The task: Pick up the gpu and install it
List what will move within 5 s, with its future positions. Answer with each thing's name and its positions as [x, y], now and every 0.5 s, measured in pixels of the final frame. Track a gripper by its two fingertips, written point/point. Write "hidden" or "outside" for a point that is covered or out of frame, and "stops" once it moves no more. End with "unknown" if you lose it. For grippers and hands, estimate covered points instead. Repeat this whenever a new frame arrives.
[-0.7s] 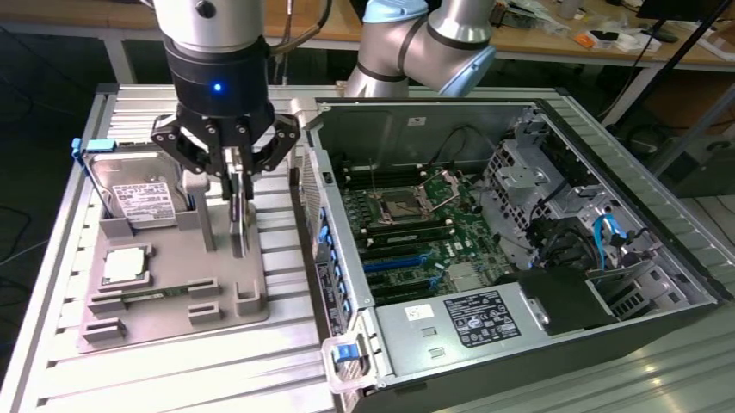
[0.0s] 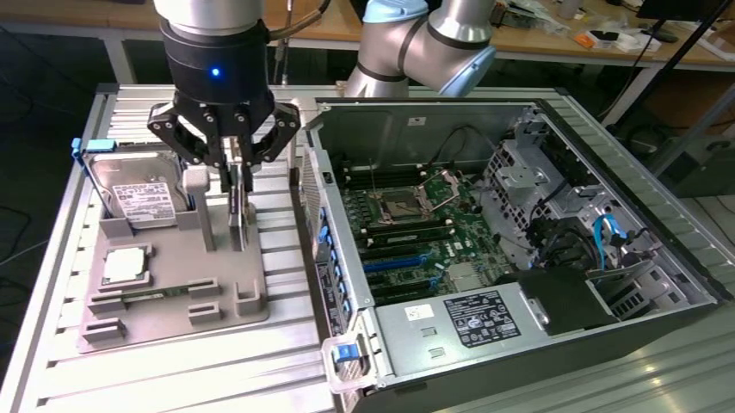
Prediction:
graphics card: [237, 202] [236, 190] [235, 177] [234, 164] [233, 151] [233, 140] [260, 139] [284, 138] [305, 138] [334, 137] [354, 137]
gripper: [248, 183]/[231, 184] [247, 175]/[230, 176] [245, 160]/[228, 161] [244, 143]/[225, 143] [242, 126]/[223, 126] [244, 125]/[224, 125] [270, 125]/[251, 125] [294, 124]/[276, 125] [318, 124]/[300, 124] [345, 123]/[328, 123] [359, 122]/[342, 123]

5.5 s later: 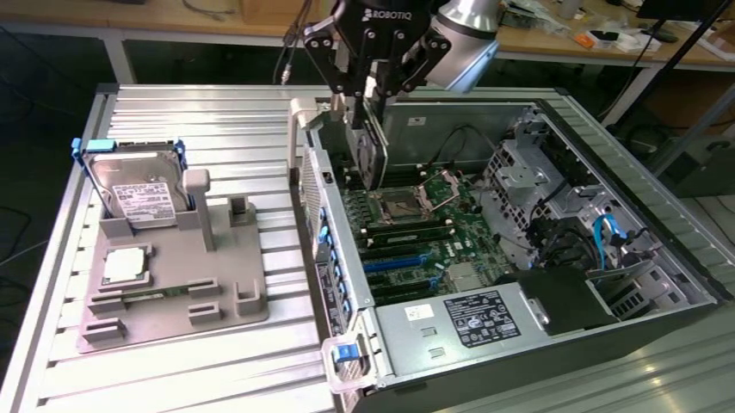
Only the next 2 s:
graphics card: [367, 137] [384, 136] [401, 135] [416, 135] [431, 134]
gripper: [372, 122]/[356, 123] [388, 121]/[372, 122] [405, 121]/[390, 122] [422, 120]/[407, 121] [437, 120]/[423, 121]

